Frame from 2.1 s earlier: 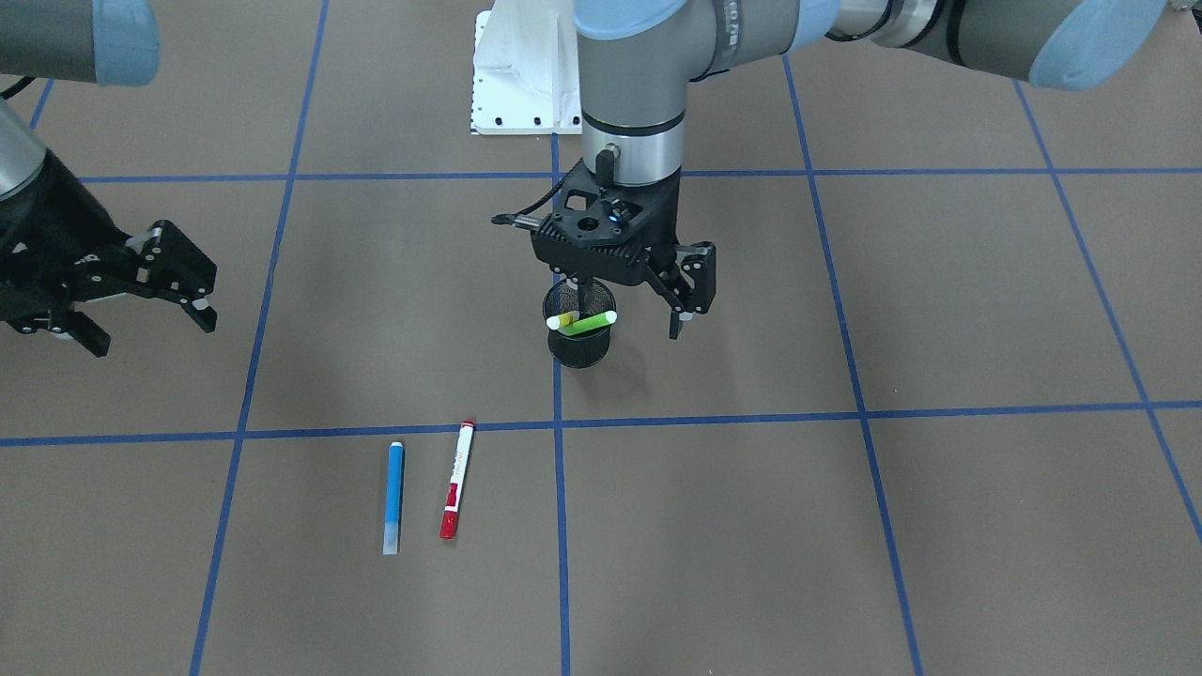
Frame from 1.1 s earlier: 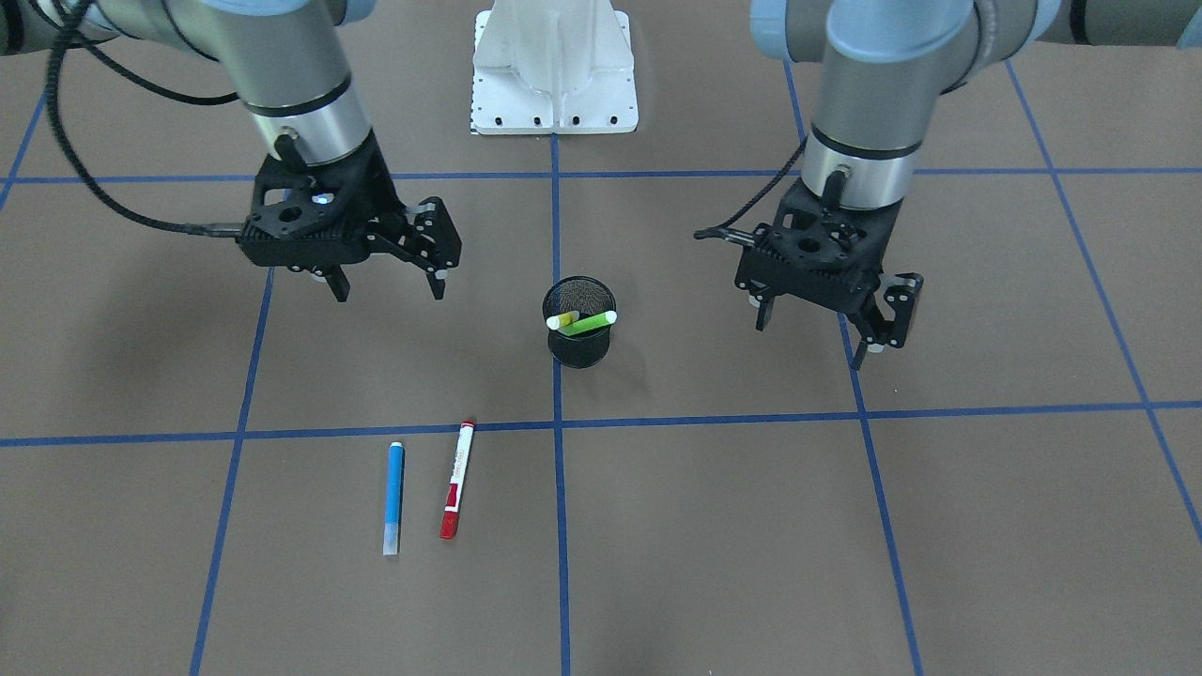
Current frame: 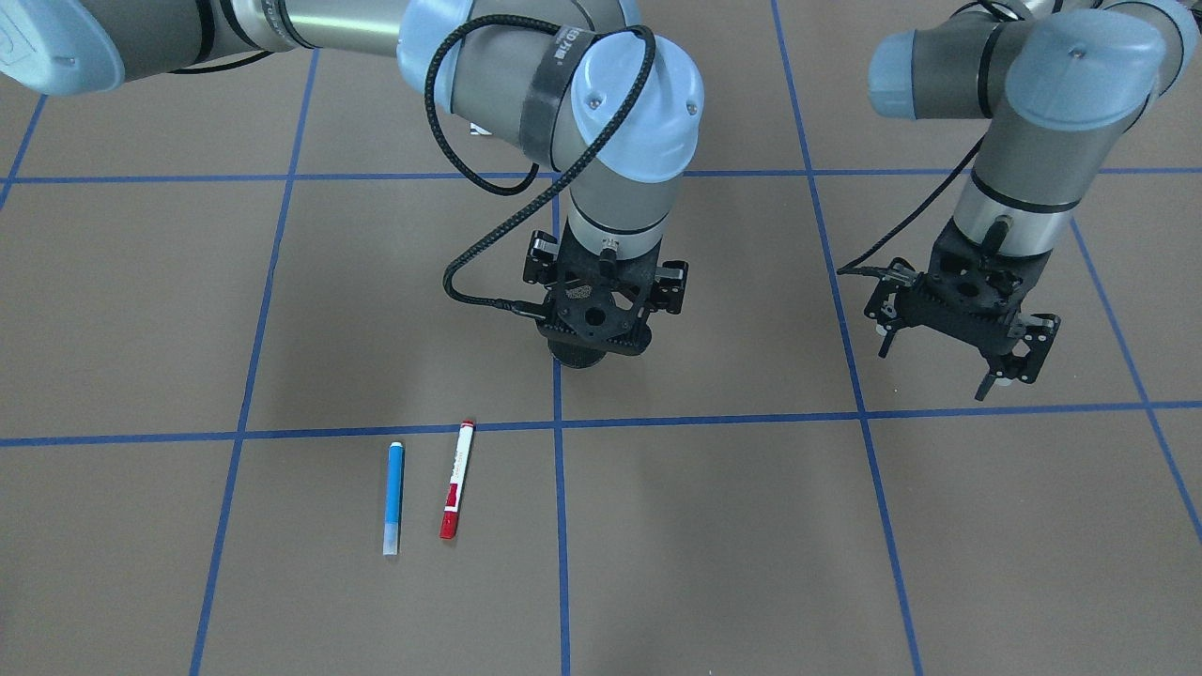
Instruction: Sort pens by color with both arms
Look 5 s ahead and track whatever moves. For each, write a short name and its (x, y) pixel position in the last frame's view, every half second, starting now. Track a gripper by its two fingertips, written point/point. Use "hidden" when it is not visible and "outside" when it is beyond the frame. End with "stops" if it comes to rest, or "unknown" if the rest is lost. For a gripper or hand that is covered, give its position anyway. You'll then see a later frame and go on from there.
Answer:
robot's left gripper: (999, 396)/(910, 356) (1052, 406)/(960, 360) stops
robot's right gripper: (654, 316)/(576, 297) (663, 319)/(598, 298) (652, 335)/(618, 323) (645, 336)/(608, 324) (629, 320)/(592, 308) (621, 324)/(587, 313) (617, 321)/(594, 314) (615, 319)/(594, 312) (612, 319)/(593, 313) (614, 318)/(600, 315) (605, 313)/(590, 309)

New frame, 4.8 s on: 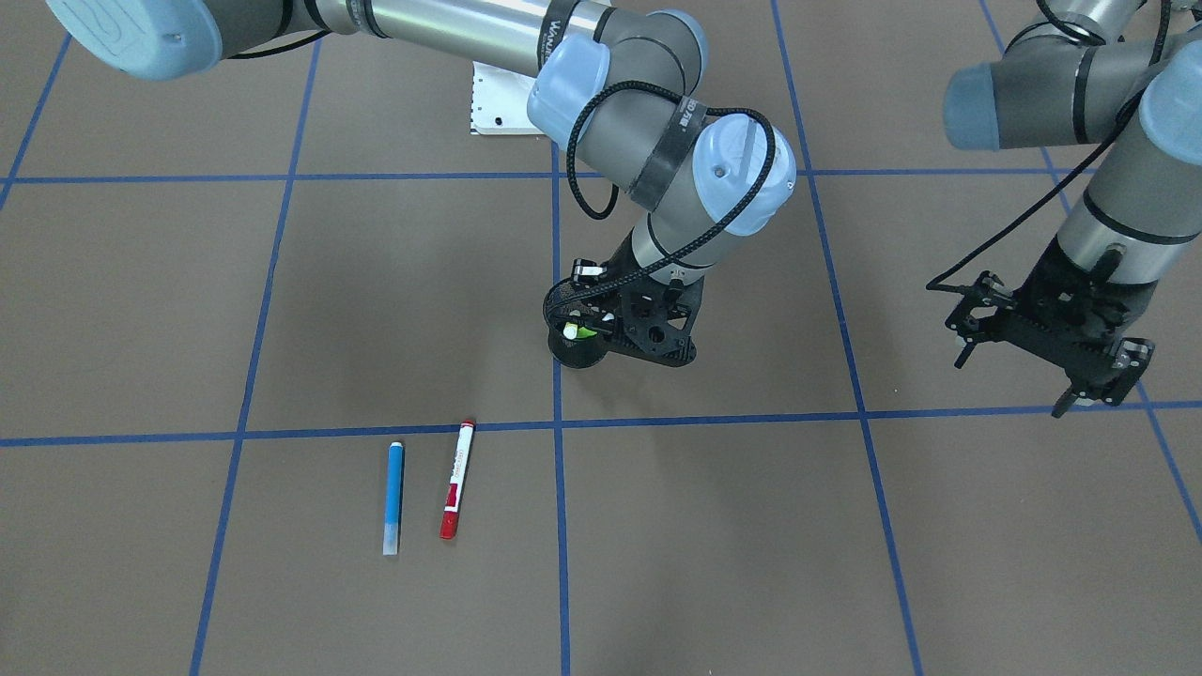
green highlighter pen: (588, 330) (588, 328) (570, 355) (551, 401) (545, 448) (539, 495) (530, 498) (519, 477) stops
robot's left gripper: (1054, 409)/(964, 364) (1052, 409)/(963, 364) (1053, 408)/(962, 363) (1058, 404)/(967, 362) (1070, 384)/(978, 349) (1078, 370)/(986, 339) (1077, 369)/(986, 338) (1073, 366)/(981, 336) (1027, 349)/(936, 326) (925, 339)/(838, 308) (803, 322)/(719, 293)
robot's right gripper: (611, 319)/(597, 315) (604, 310)/(589, 306) (604, 312)/(586, 309) (565, 394)/(547, 390) (550, 463)/(533, 460) (557, 473)/(541, 471) (560, 467)/(533, 464) (590, 458)/(506, 452) (542, 462)/(448, 461) (437, 454)/(332, 458) (294, 438)/(181, 450)

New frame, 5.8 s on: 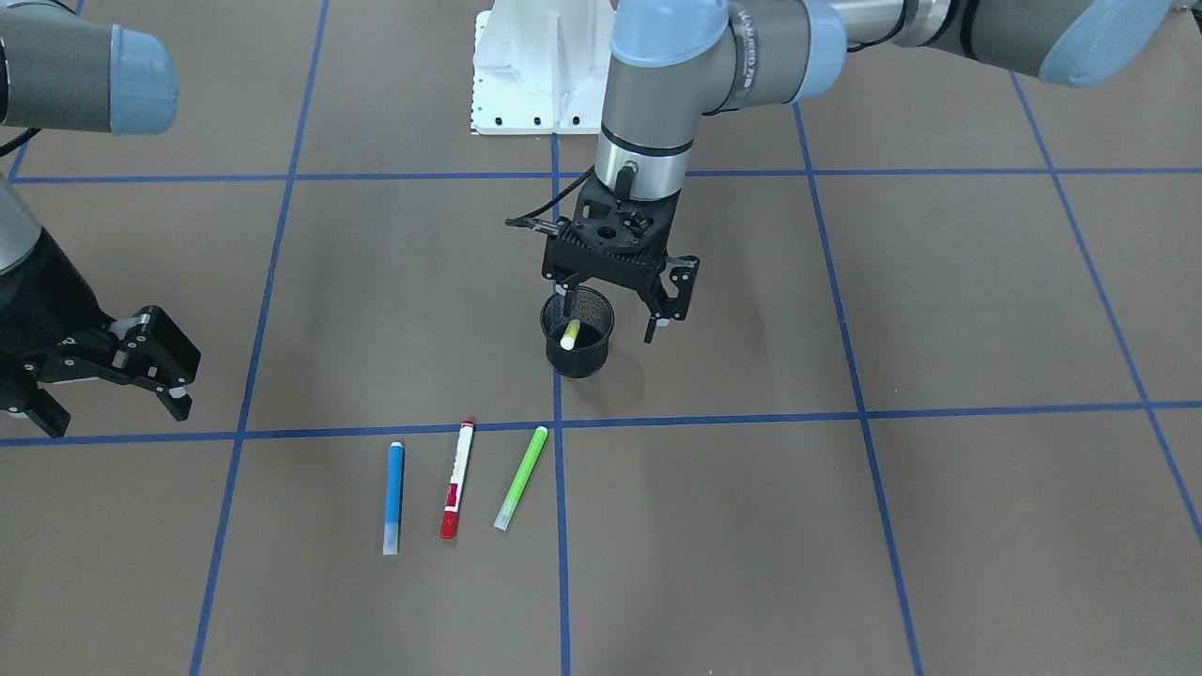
yellow highlighter pen: (573, 332) (573, 332) (573, 332) (573, 332) (572, 333) (571, 334) (569, 331) (565, 324) (560, 317) (540, 317) (517, 320)
robot's left gripper: (636, 346)/(564, 321) (603, 356)/(550, 336) (589, 346)/(544, 328) (588, 347)/(545, 331) (589, 351)/(549, 336) (588, 359)/(551, 345) (583, 363)/(554, 352) (571, 358)/(557, 353) (555, 338)/(541, 332) (532, 303)/(517, 296) (507, 293)/(491, 283)
robot's right gripper: (179, 413)/(65, 429) (159, 412)/(45, 427) (149, 411)/(35, 427) stops

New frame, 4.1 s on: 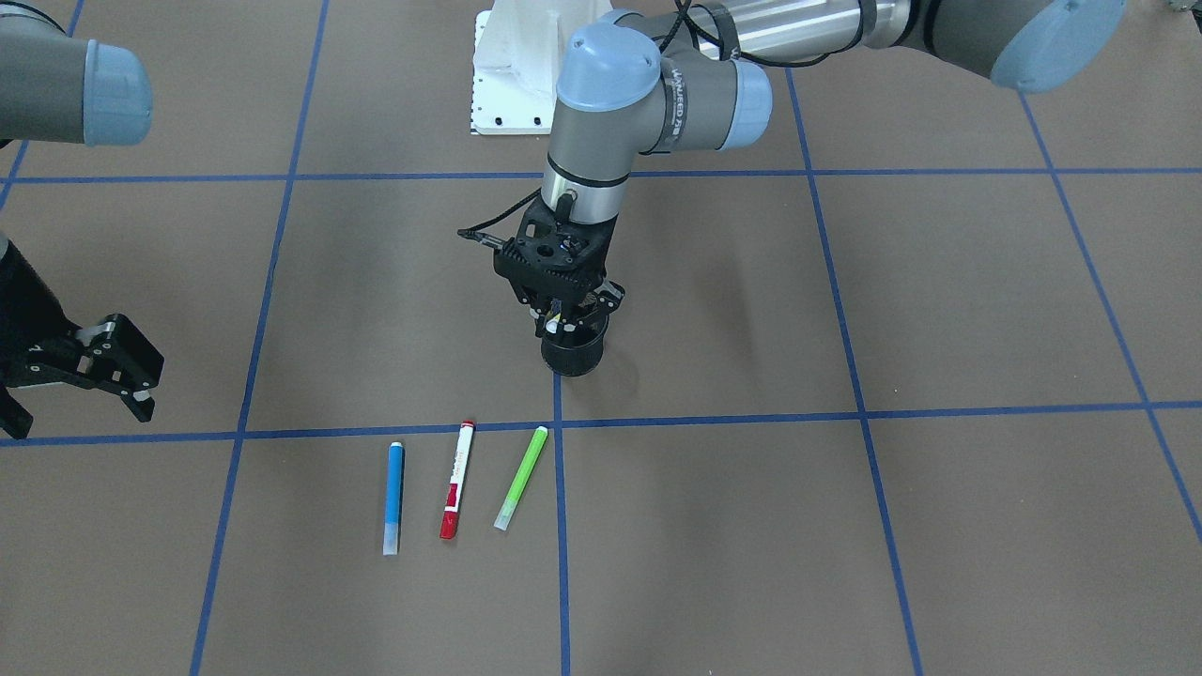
yellow highlighter pen: (560, 315) (537, 318) (514, 320) (507, 364) (520, 456) (569, 518) (591, 532) (594, 525) (597, 517) (623, 536) (654, 559)
robot's left gripper: (552, 334)/(538, 328) (528, 298)/(512, 290) (507, 299)/(490, 289) (490, 380)/(472, 370) (506, 461)/(486, 452) (575, 548)/(555, 538) (607, 570)/(588, 559) (571, 534)/(555, 524) (585, 535)/(566, 525) (646, 539)/(576, 502) (651, 518)/(569, 473)

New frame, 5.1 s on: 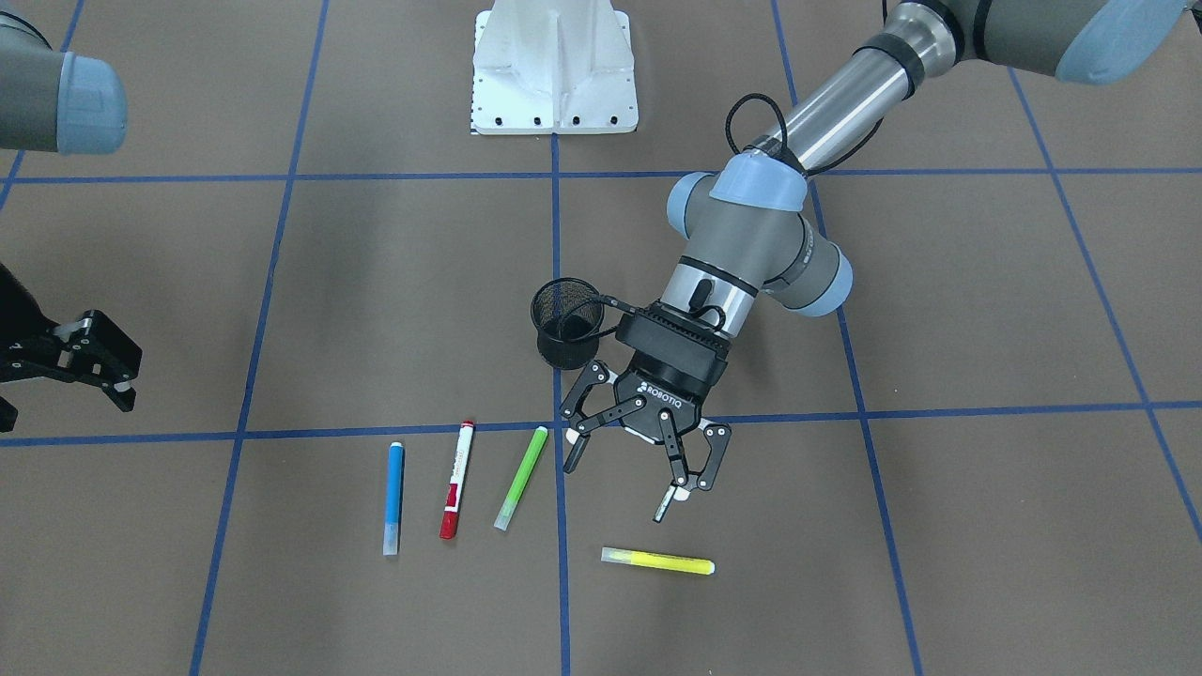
robot's left gripper: (649, 516)/(567, 471) (662, 469)/(580, 427) (809, 415)/(719, 379) (1054, 388)/(947, 349) outside/(1155, 329) outside/(1200, 312) outside/(1195, 304) outside outside outside outside
robot's right gripper: (128, 405)/(18, 424) (103, 402)/outside (17, 392)/outside outside outside outside outside outside outside outside outside

